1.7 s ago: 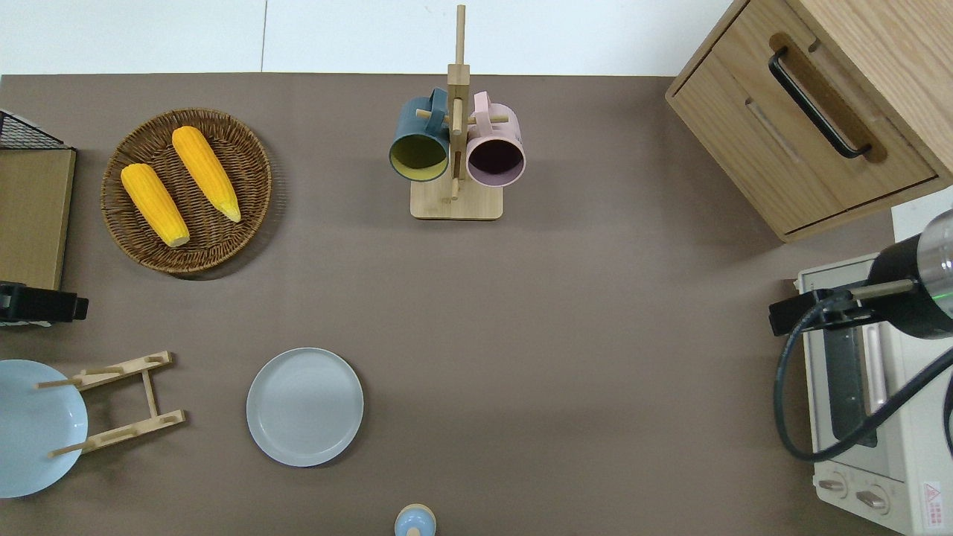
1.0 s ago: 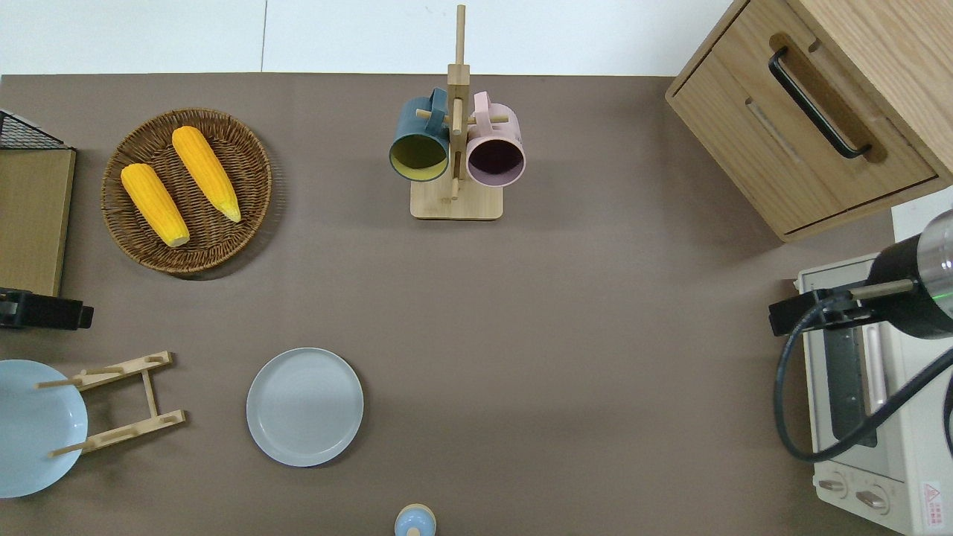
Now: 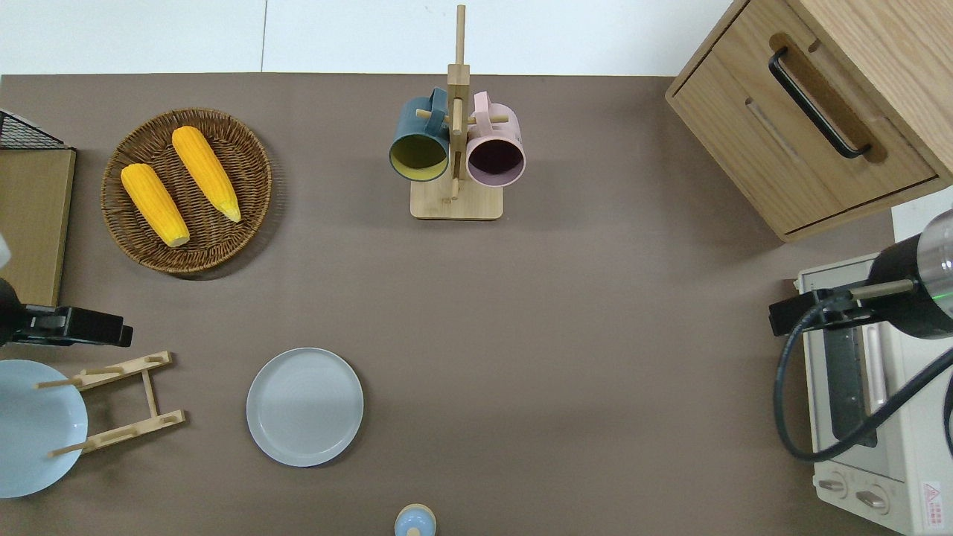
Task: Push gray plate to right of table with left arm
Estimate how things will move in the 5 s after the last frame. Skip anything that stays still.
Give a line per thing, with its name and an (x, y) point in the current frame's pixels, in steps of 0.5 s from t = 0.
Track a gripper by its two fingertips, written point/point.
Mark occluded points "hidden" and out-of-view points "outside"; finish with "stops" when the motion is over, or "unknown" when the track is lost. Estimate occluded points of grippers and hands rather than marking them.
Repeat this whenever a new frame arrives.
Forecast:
gray plate: (305, 406) (305, 406) (305, 406) (305, 406) (305, 406) (305, 406) (306, 406) (307, 403) (309, 400) (334, 395) (376, 389)
robot's left gripper: (131, 337)/(55, 337) (179, 343)/(108, 346) (217, 360)/(152, 362) (252, 377)/(192, 379) (260, 389)/(202, 390) (270, 393)/(216, 394) (277, 395)/(225, 396) (261, 395)/(247, 395) (256, 394)/(253, 394) (278, 394)/(277, 394) (320, 392)/(319, 392)

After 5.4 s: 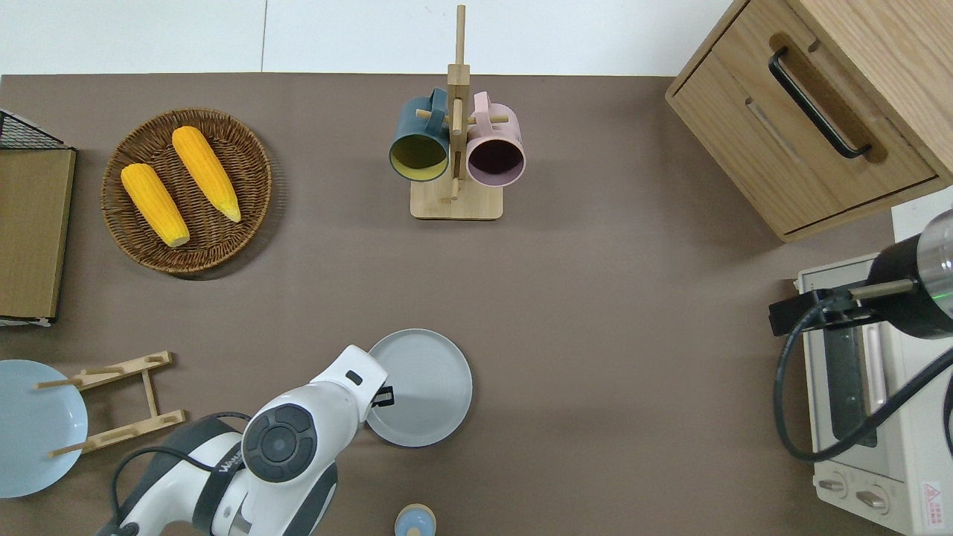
gray plate: (415, 387) (469, 387) (504, 387) (529, 386) (555, 386) stops
robot's left gripper: (359, 392)/(359, 392) (414, 395)/(413, 395) (458, 395)/(457, 395) (489, 398)/(488, 398) (505, 399)/(504, 400) (518, 404)/(494, 410) (531, 402)/(481, 415) (514, 393)/(460, 404) (464, 372)/(405, 384) (396, 359)/(332, 365) (294, 337)/(224, 339)

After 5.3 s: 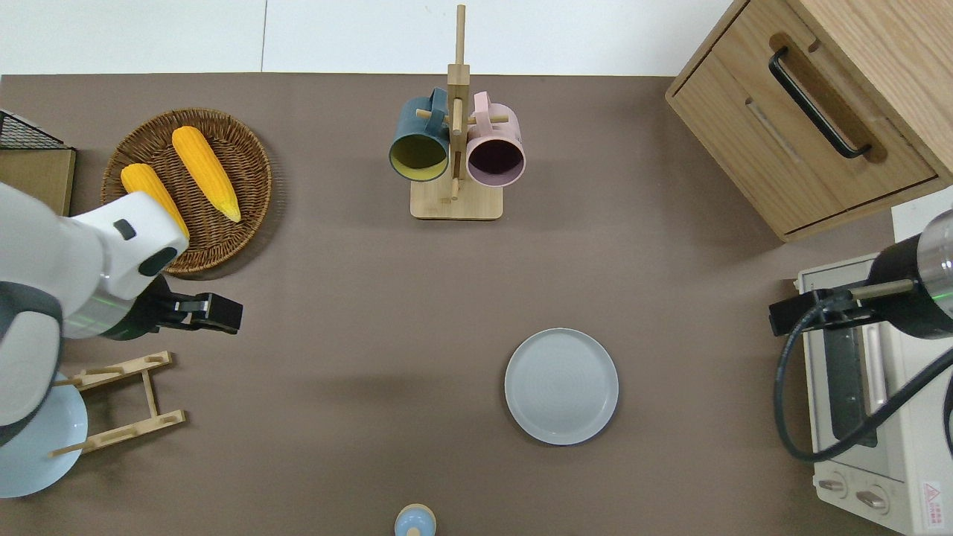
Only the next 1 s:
robot's left gripper: (230, 326)/(157, 324) (135, 323)/(59, 316) (101, 324)/(23, 316)

